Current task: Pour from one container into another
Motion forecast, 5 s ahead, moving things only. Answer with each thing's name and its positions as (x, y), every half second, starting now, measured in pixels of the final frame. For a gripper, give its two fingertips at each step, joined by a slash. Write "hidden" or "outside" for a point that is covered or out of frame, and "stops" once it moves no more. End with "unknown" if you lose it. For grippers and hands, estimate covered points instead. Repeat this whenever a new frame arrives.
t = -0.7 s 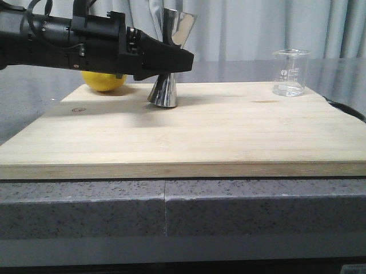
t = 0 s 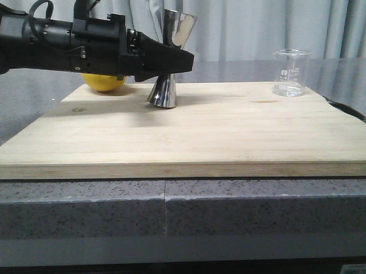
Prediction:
steel double-cone jigger: (172, 58) (172, 58) (171, 58) (165, 58) (161, 59) (158, 60) stops
robot's left gripper: (193, 63)/(196, 65) (193, 63)/(196, 65) (190, 63)/(194, 66) (184, 63)/(187, 66) (183, 64)/(188, 68) (181, 63)/(190, 70) (166, 54)/(176, 64) (129, 32)/(140, 42) outside outside outside

